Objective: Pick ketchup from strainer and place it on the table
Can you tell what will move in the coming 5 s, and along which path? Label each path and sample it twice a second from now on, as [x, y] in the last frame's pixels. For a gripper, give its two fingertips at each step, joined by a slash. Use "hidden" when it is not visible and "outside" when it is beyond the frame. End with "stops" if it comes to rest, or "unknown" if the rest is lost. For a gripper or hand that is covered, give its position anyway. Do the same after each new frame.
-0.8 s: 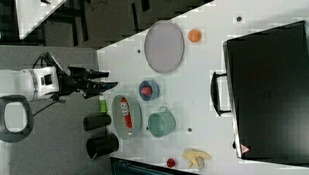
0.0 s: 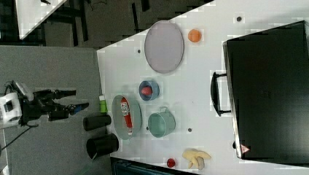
red ketchup bottle: [127, 115] [127, 115] [127, 115] [127, 115] [127, 115] [124, 115] [120, 115] [124, 102] [128, 88] [132, 75] [148, 83]
black robot gripper: [76, 93]/[89, 104] [84, 109]/[93, 115] [92, 124]/[97, 124] [109, 120]/[113, 120] [126, 115]/[128, 115] [126, 115]/[129, 115] [123, 116]/[127, 115] [127, 104]/[131, 104] [132, 92]/[136, 91] [137, 80]/[141, 79] [152, 87]/[156, 86]

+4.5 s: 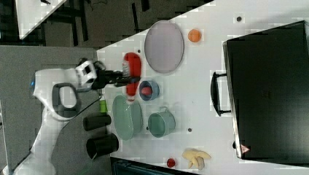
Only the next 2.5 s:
red ketchup bottle: [132, 75] [147, 82] [163, 90] [177, 97] [180, 99] [183, 102]
black robot gripper: [137, 80]/[140, 78] [152, 87]/[156, 86] [167, 95]/[171, 93] [177, 99]/[183, 99] [153, 85]/[164, 91] [134, 73]/[149, 84]

